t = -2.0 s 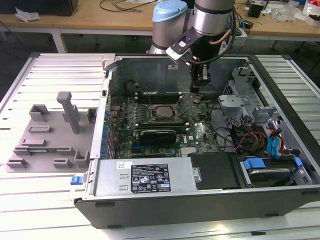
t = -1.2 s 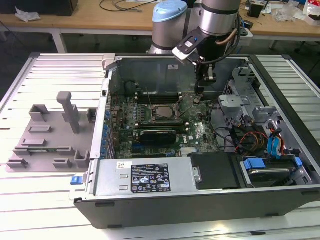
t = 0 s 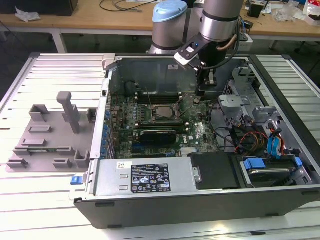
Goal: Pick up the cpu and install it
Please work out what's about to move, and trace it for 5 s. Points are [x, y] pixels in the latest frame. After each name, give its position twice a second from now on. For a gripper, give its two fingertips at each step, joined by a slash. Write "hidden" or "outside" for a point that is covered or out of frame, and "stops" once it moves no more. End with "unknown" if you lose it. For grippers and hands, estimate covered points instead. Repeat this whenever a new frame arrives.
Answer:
metal CPU socket load plate: [185, 105] [185, 105] [185, 105] [185, 105] [185, 105] [184, 105] [183, 104] [179, 104] [176, 104] [173, 104] [171, 106]
gripper: [199, 96]/[199, 96] [199, 99]/[199, 99] [198, 101]/[198, 101] [198, 102]/[198, 101] [197, 101]/[197, 101] [196, 101]/[196, 101] [191, 101]/[191, 101] [186, 99]/[186, 99] [183, 98]/[183, 98] [180, 97]/[180, 97] [179, 97]/[179, 97]

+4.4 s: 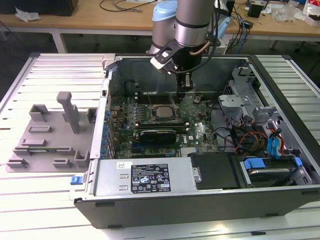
metal CPU socket load plate: [174, 104] [171, 105] [169, 107] [167, 109] [164, 111] stops
gripper: [180, 98]/[180, 97] [179, 97]/[179, 97] [179, 97]/[179, 97] [177, 98]/[177, 98] [173, 100]/[173, 100] [172, 102]/[172, 101] stops

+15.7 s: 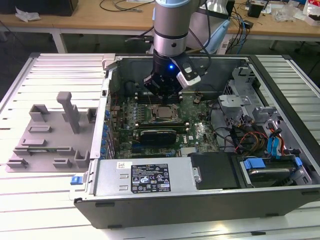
gripper: [164, 104]/[164, 104] [164, 105]/[163, 105] [162, 108]/[162, 108] [161, 109]/[161, 109] [158, 110]/[158, 110] [157, 111]/[157, 111] [157, 111]/[157, 111] [157, 111]/[157, 111] [156, 113]/[156, 113] stops

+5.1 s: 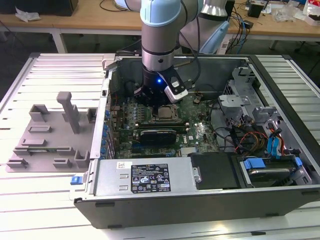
gripper: [156, 115]/[155, 115] [156, 115]/[156, 115] [156, 115]/[156, 115] [156, 114]/[156, 114] [156, 112]/[156, 112] [159, 111]/[159, 111] [165, 111]/[164, 111] [166, 111]/[166, 111] [167, 107]/[167, 107] [167, 103]/[167, 103] [167, 103]/[167, 103]

